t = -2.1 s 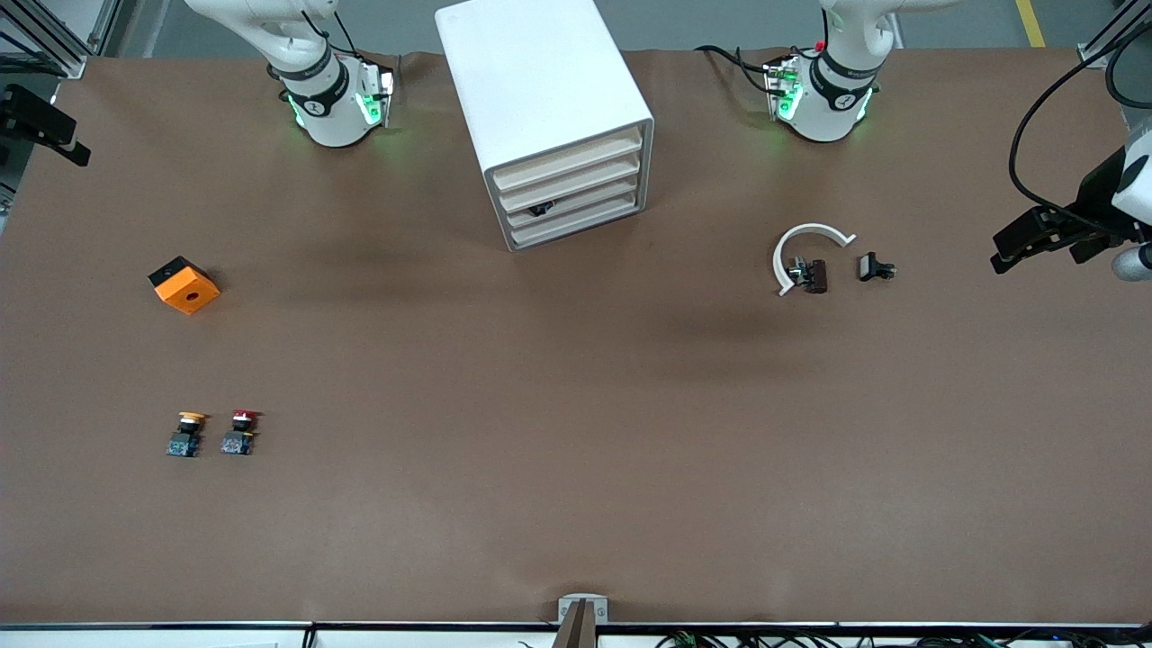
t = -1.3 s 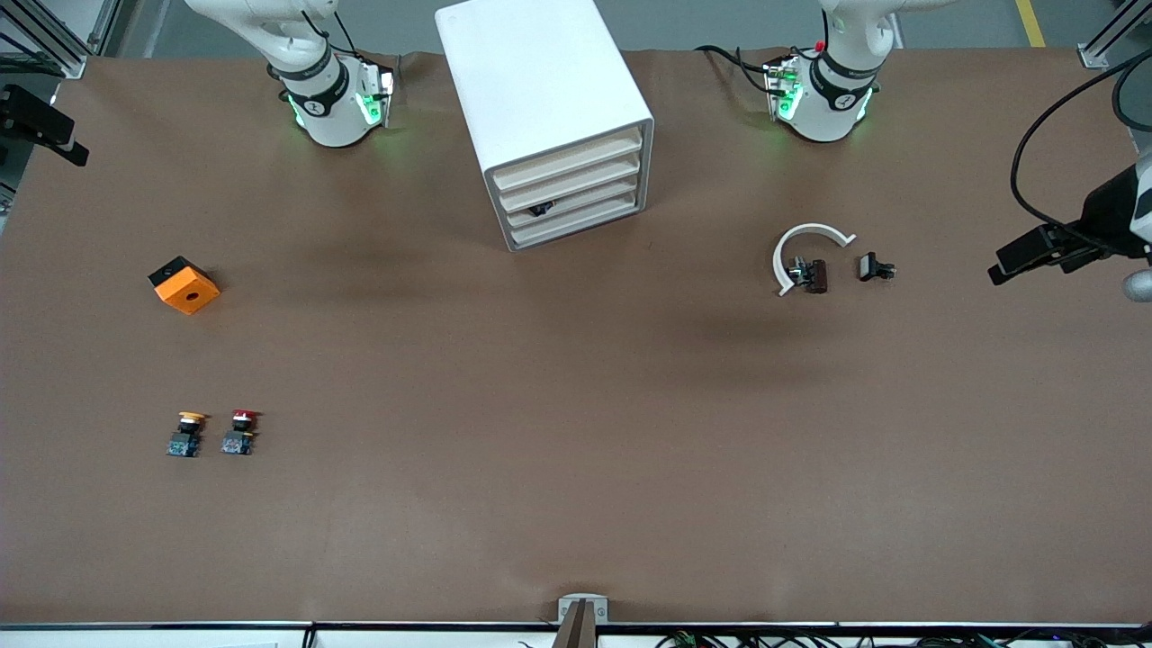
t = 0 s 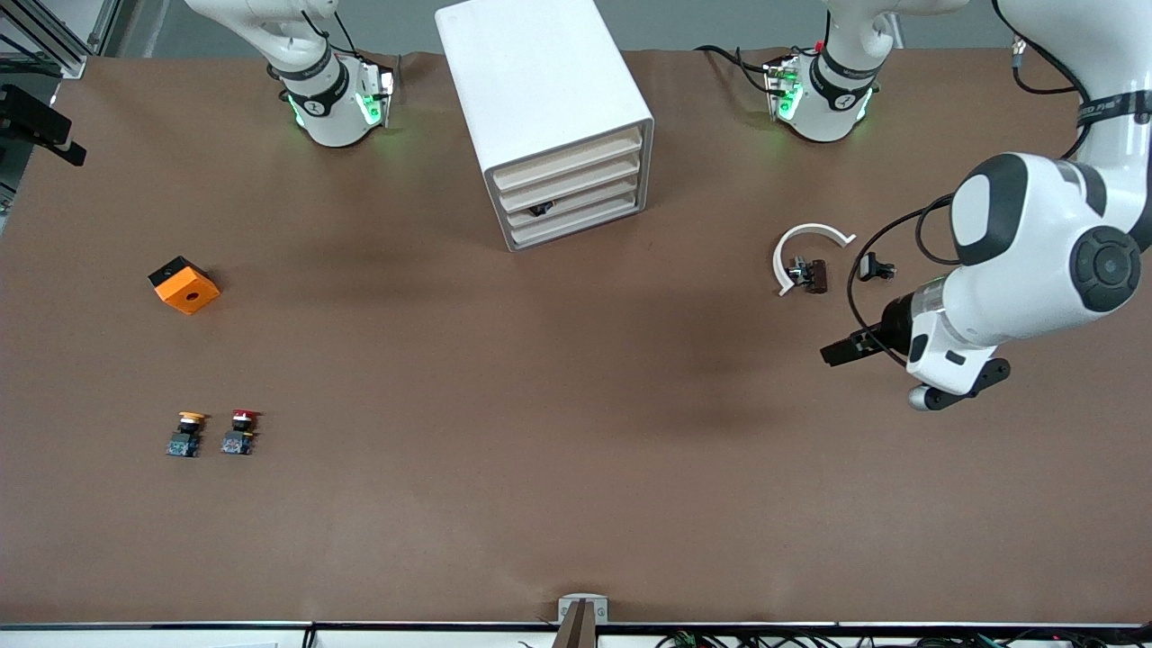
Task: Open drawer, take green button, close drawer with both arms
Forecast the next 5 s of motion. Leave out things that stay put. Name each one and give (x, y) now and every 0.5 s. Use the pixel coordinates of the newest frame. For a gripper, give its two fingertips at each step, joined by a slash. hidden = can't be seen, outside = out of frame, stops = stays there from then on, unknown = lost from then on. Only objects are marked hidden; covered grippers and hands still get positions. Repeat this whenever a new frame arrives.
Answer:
robot's left gripper: (826, 356)/(874, 335) (780, 373)/(815, 335) (729, 386)/(751, 338) (694, 389)/(708, 336) (658, 352)/(667, 302) (643, 301)/(649, 259) (632, 259)/(636, 226) (625, 229)/(629, 199) (619, 215)/(622, 190) (618, 203)/(620, 181) (616, 185)/(617, 165)

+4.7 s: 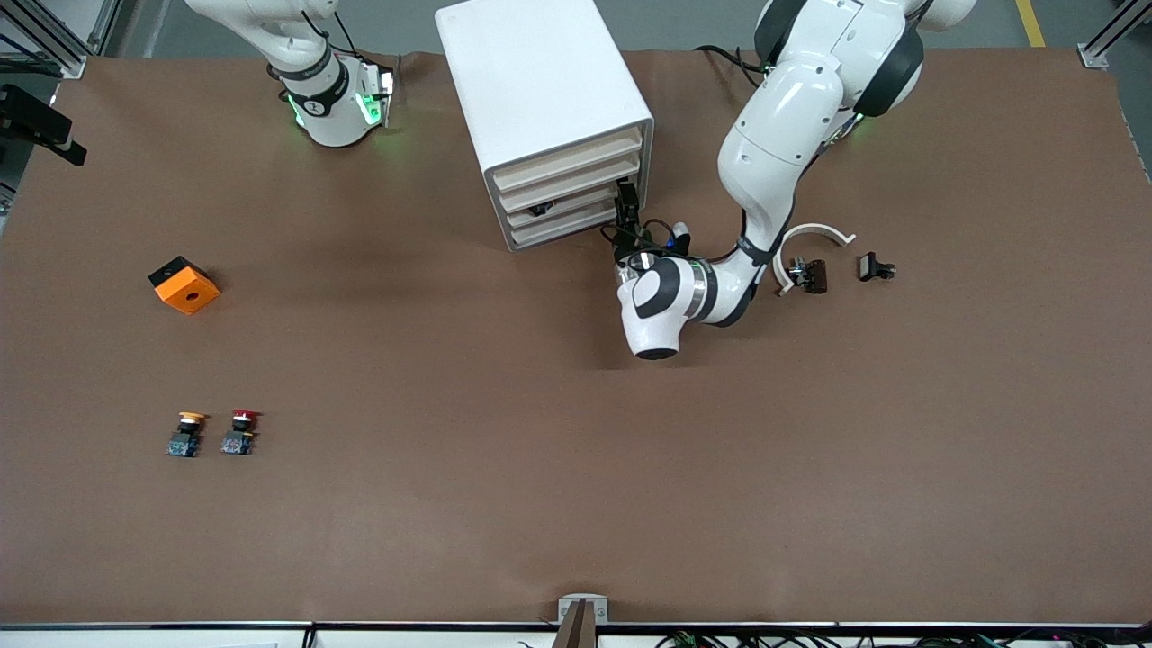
white drawer: (551, 151) (551, 152) (552, 154) (554, 160) (562, 180) (569, 199) (572, 206) (575, 212) stops
green push button: (545, 203) (546, 203) (547, 203) (549, 208) (558, 227) (565, 245) (569, 253) (571, 259) stops
robot's left gripper: (618, 196)/(620, 174) (616, 183)/(617, 165) (616, 173)/(616, 168) (618, 177)/(618, 175) (630, 203)/(630, 200) (636, 225)/(636, 222) (641, 234)/(641, 231) (638, 243)/(640, 232) (647, 276)/(653, 245) (662, 303)/(684, 263) (687, 328)/(726, 295)
robot's right gripper: (5, 157)/(81, 158) (5, 156)/(81, 158) (1, 156)/(78, 158) outside/(74, 157) (10, 171)/(84, 173) (55, 239)/(122, 244) (73, 257)/(138, 266) (275, 268)/(331, 292) (450, 271)/(498, 301) (490, 266)/(531, 300) (525, 259)/(563, 292)

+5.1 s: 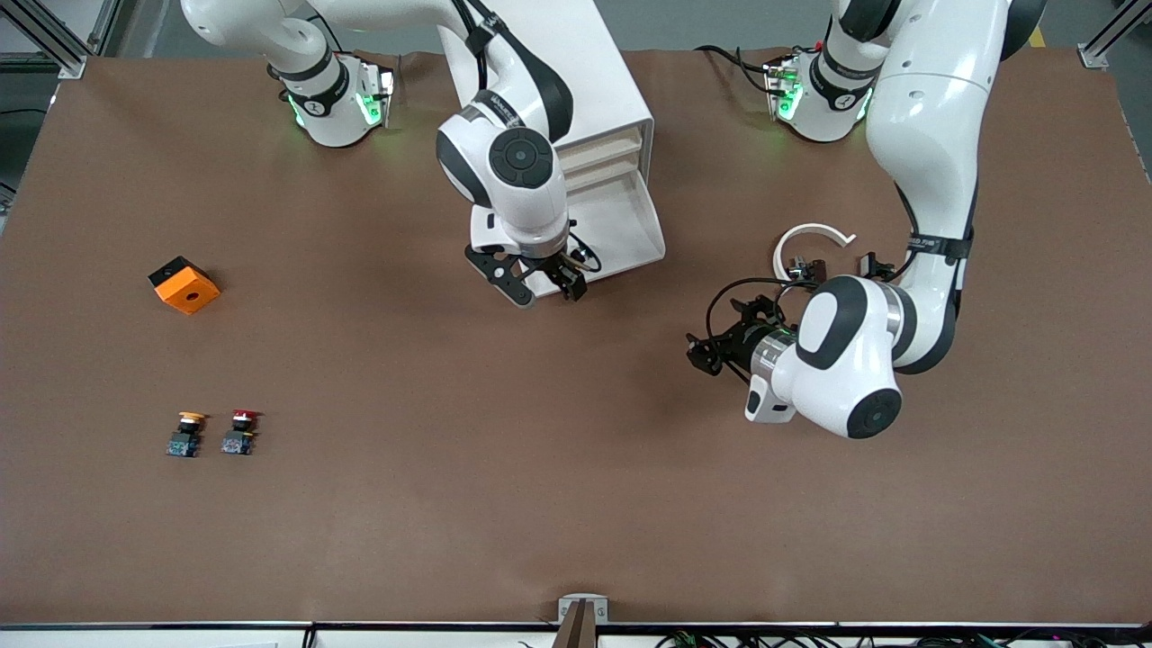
green push button: (571, 263) (571, 263) (571, 263) (571, 263) (571, 263) (571, 263) (572, 263) (568, 264) (485, 309) (350, 374) (291, 408)
robot's left gripper: (690, 337)/(730, 305) (690, 407)/(729, 376) (704, 447)/(744, 418) (705, 456)/(745, 427) (705, 457)/(745, 429) (707, 456)/(748, 429) (714, 439)/(759, 417) (715, 435)/(761, 414) (706, 430)/(752, 410) (649, 394)/(696, 377) (619, 374)/(667, 360)
robot's right gripper: (528, 260)/(566, 292) (536, 260)/(573, 290) (537, 259)/(574, 288) (539, 257)/(576, 286) (541, 258)/(578, 287) (544, 261)/(576, 286) (555, 269)/(571, 282) (559, 266)/(576, 279) (478, 320)/(498, 332) (324, 401)/(347, 406) (266, 432)/(287, 435)

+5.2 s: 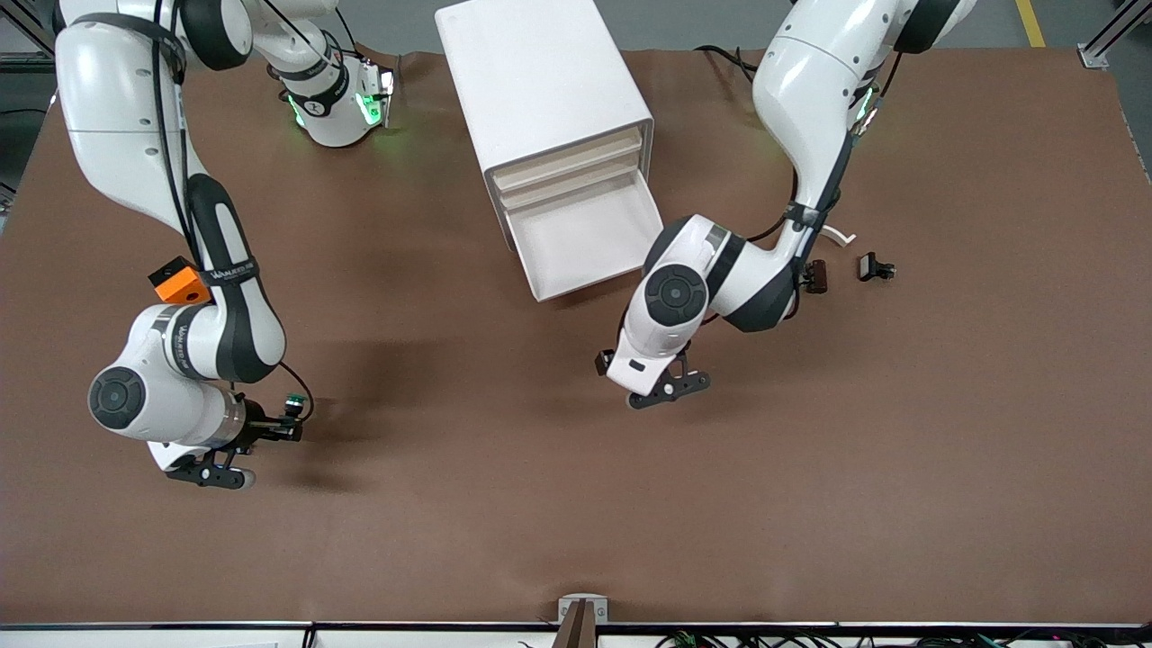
white drawer: (578, 216) (575, 209) (572, 203) (569, 196) (559, 173) (552, 155) stops
robot's left gripper: (613, 368)/(660, 354) (590, 344)/(634, 325) (575, 317)/(617, 298) (556, 285)/(600, 269) (546, 249)/(590, 235) (532, 227)/(576, 213) (523, 216)/(567, 201) (521, 213)/(565, 197) (526, 243)/(570, 224) (553, 296)/(597, 276) (547, 287)/(591, 272)
robot's right gripper: (274, 431)/(294, 434) (277, 433)/(297, 436) (276, 439)/(296, 442) (278, 444)/(298, 446) (278, 445)/(298, 448) (277, 447)/(303, 450) (257, 449)/(304, 452) (208, 414)/(259, 419) (122, 345)/(183, 351) (81, 280)/(145, 287) (82, 274)/(145, 279)

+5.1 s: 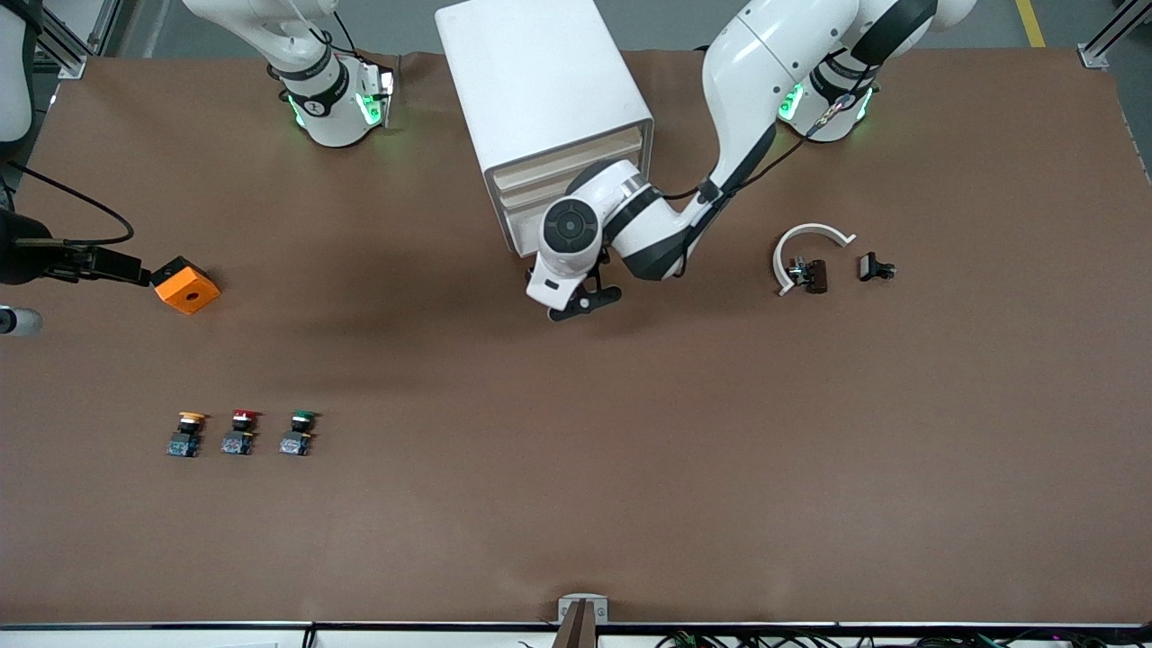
robot's left gripper: (545, 282)/(588, 267) (528, 246)/(571, 231) (526, 230)/(568, 215) (537, 257)/(580, 240) (626, 363)/(673, 345) (784, 375)/(841, 365) (901, 304)/(969, 300) (983, 272)/(1055, 268) (995, 273)/(1067, 269) (1001, 273)/(1072, 269) (1015, 279)/(1088, 274)
robot's right gripper: (80, 274)/(145, 278) (57, 265)/(126, 268) (19, 239)/(92, 243) outside/(72, 215) outside/(68, 194) (14, 178)/(88, 180) (3, 165)/(78, 167) (9, 169)/(84, 168) (1, 171)/(77, 170) stops

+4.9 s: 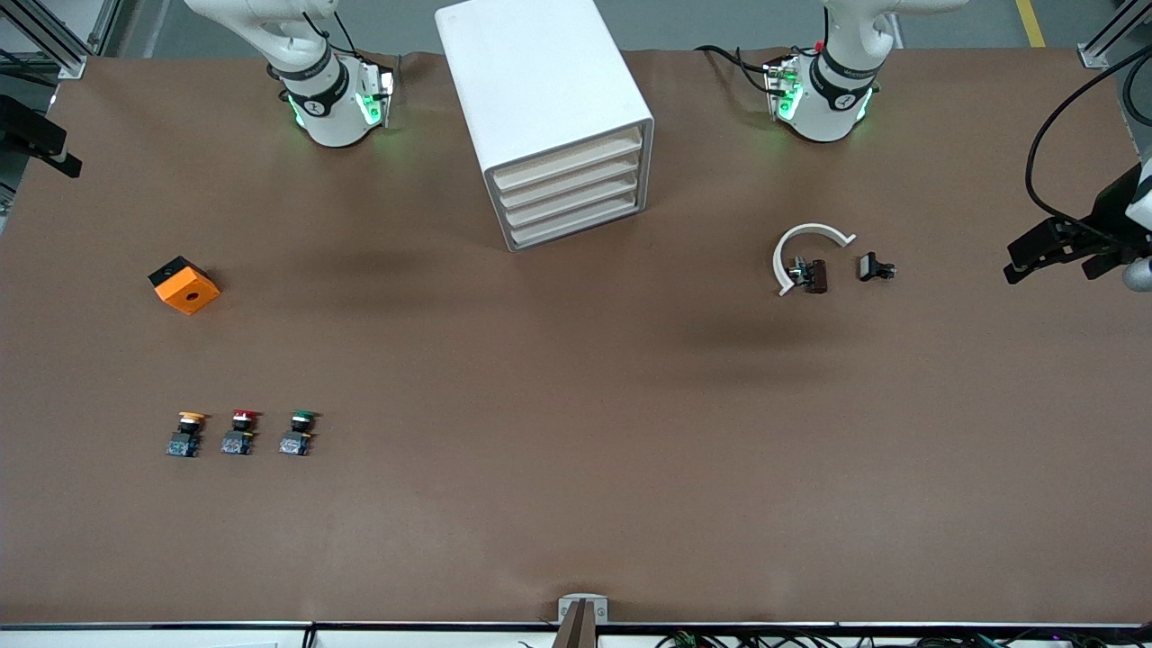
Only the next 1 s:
robot's left gripper: (1011, 279)/(1083, 274) (1024, 277)/(1102, 271) (1025, 265)/(1103, 258)

